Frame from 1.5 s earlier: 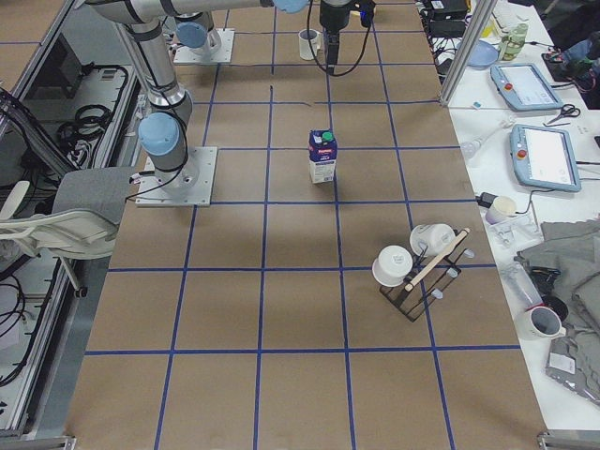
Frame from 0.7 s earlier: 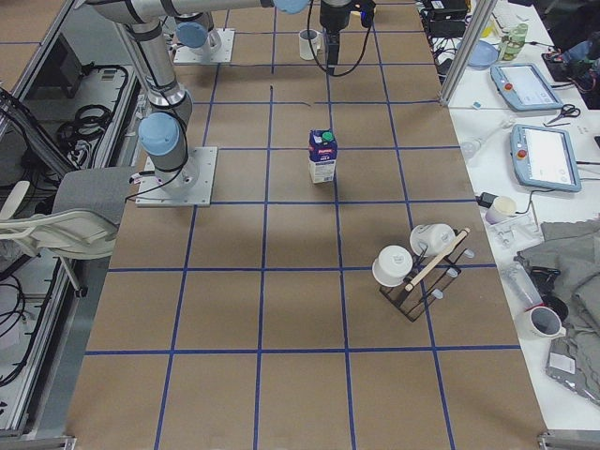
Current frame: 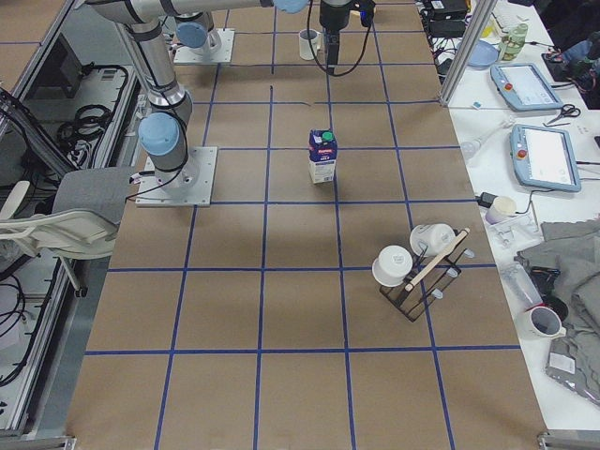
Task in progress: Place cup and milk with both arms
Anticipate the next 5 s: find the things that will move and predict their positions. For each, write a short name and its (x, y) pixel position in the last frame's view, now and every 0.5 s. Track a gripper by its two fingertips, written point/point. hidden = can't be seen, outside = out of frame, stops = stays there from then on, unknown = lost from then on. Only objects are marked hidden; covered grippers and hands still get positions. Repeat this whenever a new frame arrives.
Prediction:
white cup: (309, 44) (309, 44) (309, 44) (309, 44) (309, 44) (309, 44) (315, 45) (328, 46) (341, 48) (348, 61) (355, 76)
robot's left gripper: outside outside outside outside outside/(325, 5) (315, 18)/(315, 26) (314, 31)/(314, 38) (317, 41)/(317, 42) (337, 42)/(338, 42) (359, 60)/(359, 61) (363, 79)/(363, 80)

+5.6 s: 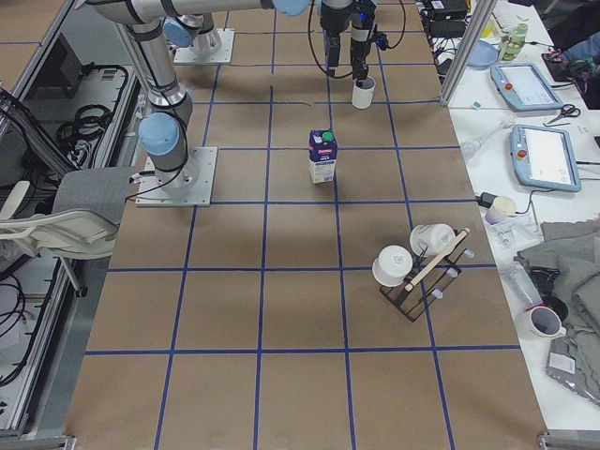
blue and white milk carton: (322, 157) (322, 157) (322, 157) (322, 157) (322, 157) (322, 157) (322, 157) (330, 156) (340, 149) (362, 123) (366, 112)
robot's left gripper: (357, 82)/(359, 86) (361, 37)/(365, 47) outside outside stops
robot's right gripper: (329, 56)/(330, 75) (330, 57)/(330, 76) (333, 70)/(336, 90) (336, 108)/(340, 130) (330, 123)/(332, 144) (321, 127)/(325, 147) (319, 135)/(322, 149) (322, 138)/(324, 147) (345, 125)/(347, 133) (362, 102)/(362, 110) (365, 85)/(364, 92)

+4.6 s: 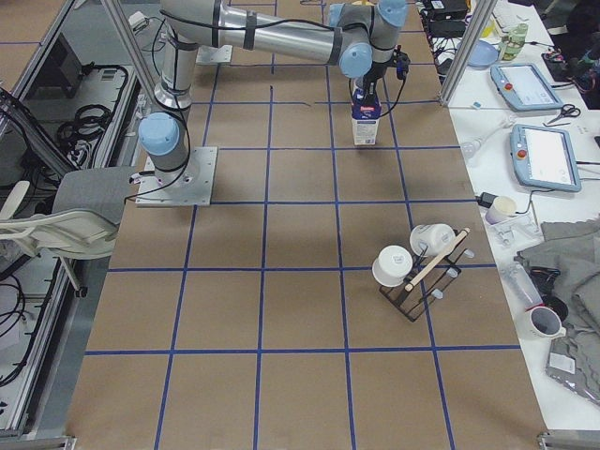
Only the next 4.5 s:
blue and white milk carton: (366, 118) (366, 110) (366, 102) stops
robot's right gripper: (363, 99)/(363, 107) (365, 82)/(365, 90) (367, 78)/(366, 86) (367, 73)/(366, 89) (358, 56)/(357, 74) (332, 46)/(333, 63) stops

